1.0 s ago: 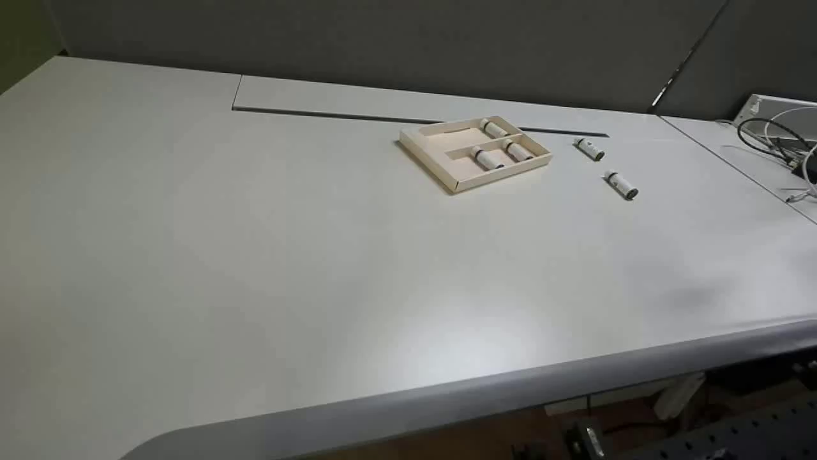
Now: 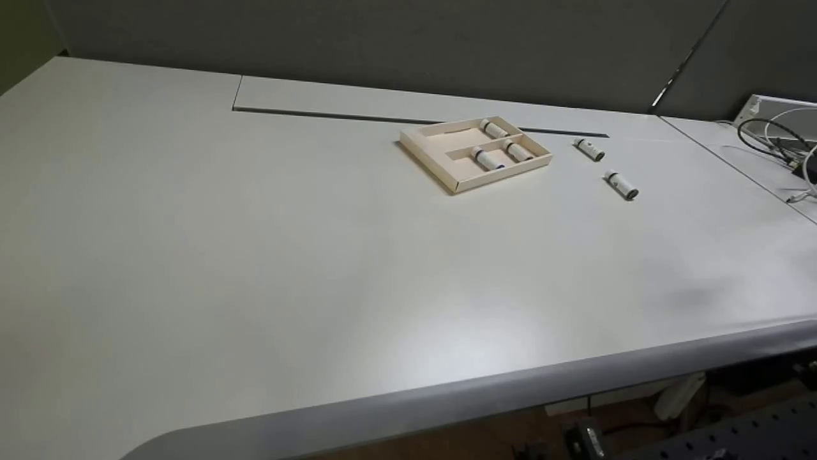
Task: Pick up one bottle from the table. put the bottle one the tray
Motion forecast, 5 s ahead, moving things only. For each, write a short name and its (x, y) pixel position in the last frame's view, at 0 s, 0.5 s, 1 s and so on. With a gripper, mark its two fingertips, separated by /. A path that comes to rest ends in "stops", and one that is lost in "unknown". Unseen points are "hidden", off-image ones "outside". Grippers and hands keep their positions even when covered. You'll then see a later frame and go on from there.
gripper: outside outside outside outside outside/(794, 52) outside/(775, 55) (718, 92)/(676, 90) (691, 121)/(651, 121) (691, 120)/(651, 121) (664, 149)/(629, 153) (641, 173)/(609, 180)

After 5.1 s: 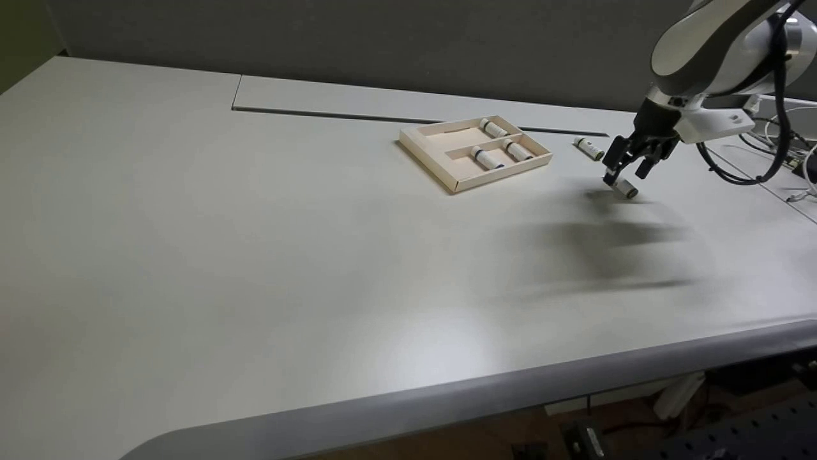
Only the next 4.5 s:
small white bottle: (622, 185) (622, 184) (629, 188) (601, 157) (558, 129) (522, 137) (510, 146) stops
gripper: (639, 175)/(609, 182) (632, 182)/(618, 185) (638, 187)/(629, 188) (623, 138)/(614, 139) (568, 118)/(560, 119) (525, 137)/(517, 140) (513, 144)/(506, 146) (513, 145)/(506, 147) (513, 146)/(506, 148) (515, 152)/(508, 154)

